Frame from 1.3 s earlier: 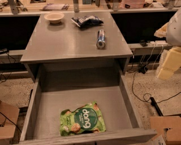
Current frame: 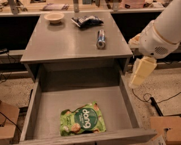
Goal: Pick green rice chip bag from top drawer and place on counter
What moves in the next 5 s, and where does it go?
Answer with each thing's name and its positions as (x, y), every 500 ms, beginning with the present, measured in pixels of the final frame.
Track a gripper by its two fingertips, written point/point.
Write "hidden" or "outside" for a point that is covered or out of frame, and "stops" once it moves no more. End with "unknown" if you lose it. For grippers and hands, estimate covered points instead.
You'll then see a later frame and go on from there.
green rice chip bag: (83, 120) (83, 120) (83, 120) (83, 120) (83, 120) (83, 120) (83, 120) (83, 120) (83, 120) (82, 119) (82, 115)
robot gripper with yellow fingers: (131, 87)/(129, 43) (131, 88)/(128, 44) (121, 98)/(118, 57) (110, 108)/(107, 70) (106, 112)/(102, 76) (100, 116)/(95, 82) (93, 119)/(89, 89) (87, 123)/(84, 95) (86, 127)/(84, 98) (85, 126)/(83, 103) (84, 119)/(84, 102)

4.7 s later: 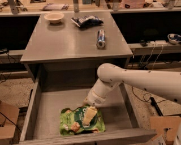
green rice chip bag: (82, 119) (81, 113) (81, 107) (80, 93) (80, 63) (80, 38) (74, 33) (65, 30) (57, 29) (56, 33) (57, 34)
robot gripper with yellow fingers: (85, 125)/(83, 104) (84, 116)/(84, 101) (84, 108)/(84, 97) (84, 93)/(85, 84) (85, 63)/(86, 53) (85, 40)/(87, 29) (78, 34)/(79, 23) (69, 31)/(69, 21) (61, 29)/(62, 20) (60, 34)/(60, 23) (61, 36)/(61, 23)

